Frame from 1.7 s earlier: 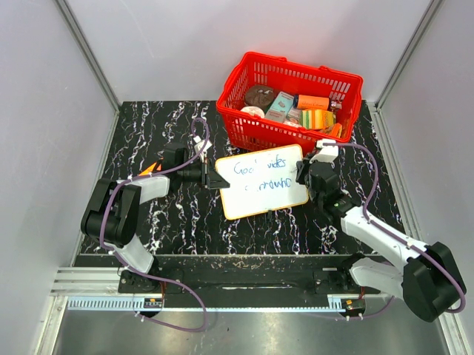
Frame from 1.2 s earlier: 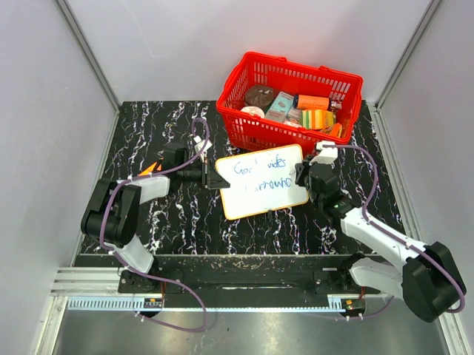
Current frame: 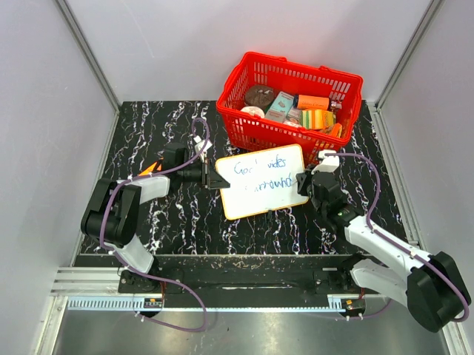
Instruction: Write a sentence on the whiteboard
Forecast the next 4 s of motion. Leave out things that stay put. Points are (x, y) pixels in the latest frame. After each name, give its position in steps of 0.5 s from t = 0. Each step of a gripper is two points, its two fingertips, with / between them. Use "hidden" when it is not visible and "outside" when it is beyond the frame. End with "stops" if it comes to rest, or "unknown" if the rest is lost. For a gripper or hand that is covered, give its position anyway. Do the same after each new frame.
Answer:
white marker with blue end: (308, 179) (310, 180) (313, 177) (315, 176) (315, 179) (312, 185) (303, 215) (294, 227) (284, 224)
robot's left gripper: (229, 185)/(229, 185) (229, 185)/(229, 185) (229, 185)/(229, 185) (227, 186)/(230, 188) (222, 188)/(231, 191) (215, 176)/(227, 180) (188, 168)/(207, 170) (180, 166)/(201, 168) (165, 167)/(188, 163)
robot's right gripper: (300, 175)/(301, 175) (302, 176)/(302, 176) (307, 168)/(308, 168) (308, 171)/(308, 171) (308, 175)/(308, 175) (306, 182)/(307, 182) (299, 207)/(299, 207) (288, 224)/(301, 233) (297, 188)/(319, 194)

